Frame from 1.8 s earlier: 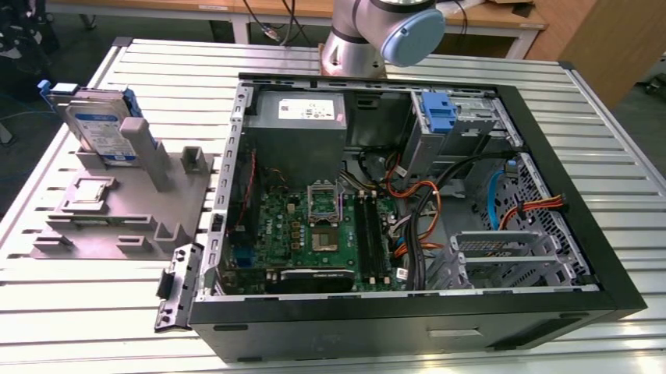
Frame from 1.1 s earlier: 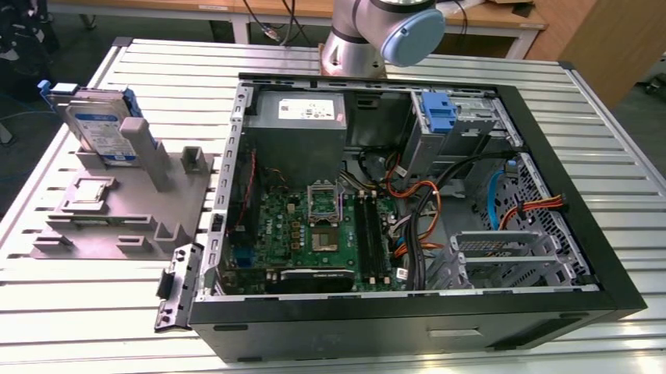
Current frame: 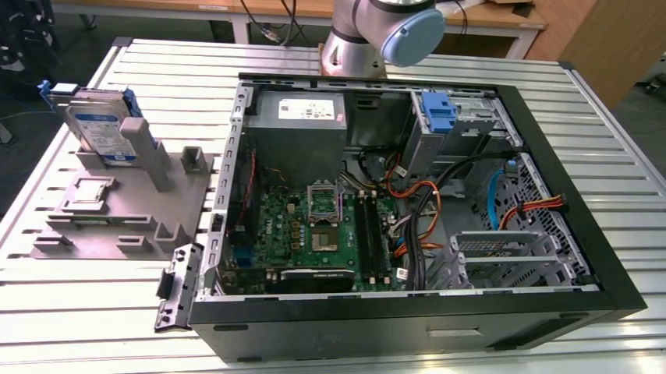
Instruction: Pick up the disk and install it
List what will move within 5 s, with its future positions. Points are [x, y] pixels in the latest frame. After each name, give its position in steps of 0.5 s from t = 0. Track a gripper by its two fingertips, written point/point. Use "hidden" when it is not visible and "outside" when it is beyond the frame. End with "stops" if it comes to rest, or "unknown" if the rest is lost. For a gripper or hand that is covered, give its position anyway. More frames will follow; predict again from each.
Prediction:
gripper: [52, 66]/[35, 83] [59, 67]/[43, 84] [61, 70]/[45, 87] [62, 72]/[47, 89] [64, 73]/[50, 90] [64, 73]/[50, 90] [64, 73]/[50, 90] [66, 77]/[53, 94] stops

